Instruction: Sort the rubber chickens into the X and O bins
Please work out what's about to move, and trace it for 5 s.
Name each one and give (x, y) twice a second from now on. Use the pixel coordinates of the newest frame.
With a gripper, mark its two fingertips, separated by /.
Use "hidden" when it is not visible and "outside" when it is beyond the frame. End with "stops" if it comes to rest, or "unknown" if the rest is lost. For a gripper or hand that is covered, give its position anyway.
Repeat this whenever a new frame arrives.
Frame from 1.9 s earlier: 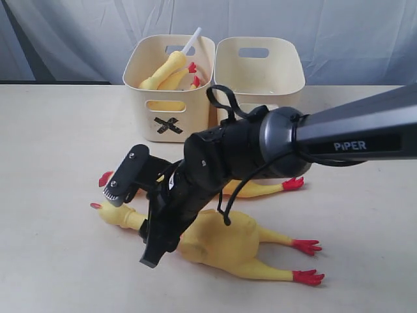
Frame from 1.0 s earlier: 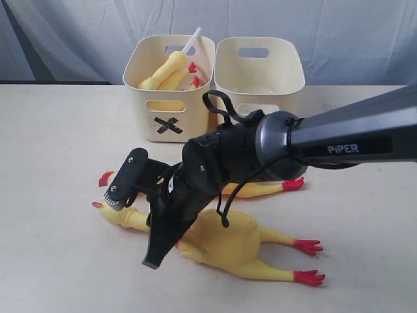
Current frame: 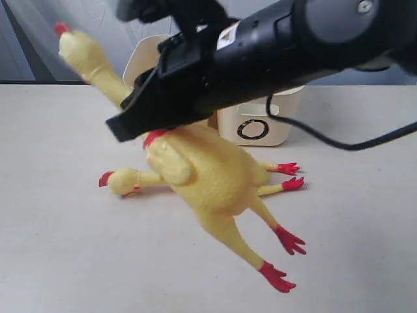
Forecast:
yellow rubber chicken: (193, 163) (284, 73) (299, 50) (315, 27) (322, 9) (297, 7) (281, 20) (265, 35) (252, 52) (250, 63) (249, 69)
robot's right gripper: (125, 113)/(139, 104) outside outside outside outside outside outside outside (257, 9)/(263, 13) (251, 26)/(258, 30) (244, 23)/(259, 33)

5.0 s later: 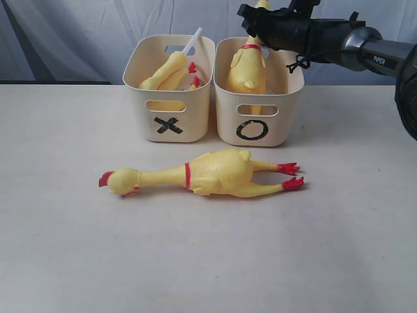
yellow rubber chicken: (206, 175) (206, 175) (206, 175) (206, 175) (206, 175) (206, 175) (206, 175) (207, 175) (197, 161) (192, 128) (207, 89)
robot's right gripper: (244, 23)/(259, 33) outside (199, 38)/(210, 31) (160, 97)/(166, 81) (143, 135)/(146, 115) (148, 171)/(150, 151) (155, 186)/(156, 167) (155, 183)/(156, 173) (144, 157)/(147, 149) (133, 103)/(138, 98) (155, 50)/(160, 47)

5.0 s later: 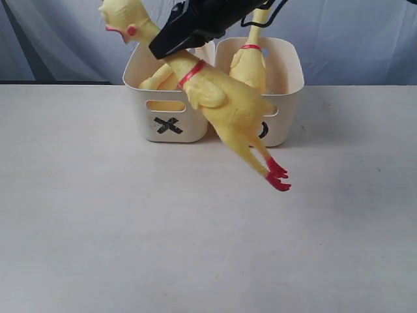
yellow rubber chicken: (207, 89) (263, 57) (300, 29) (299, 10) (296, 6) (284, 17) (275, 35) (273, 49) (271, 59) (270, 65) (272, 66)
robot's right gripper: (155, 50)/(160, 47) (204, 2)/outside outside outside outside outside outside outside (265, 5)/(271, 6) (266, 13)/(272, 14) (257, 13)/(279, 18)

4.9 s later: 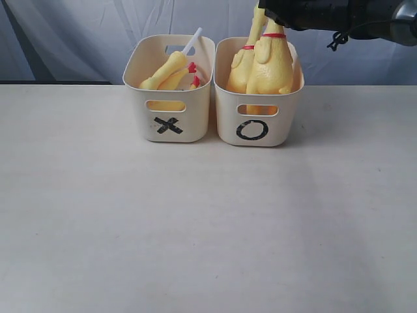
robot's right gripper: (264, 13)/(274, 15) (258, 11)/(284, 18) outside outside outside outside (363, 18)/(363, 18) (411, 72)/(411, 72) outside outside outside

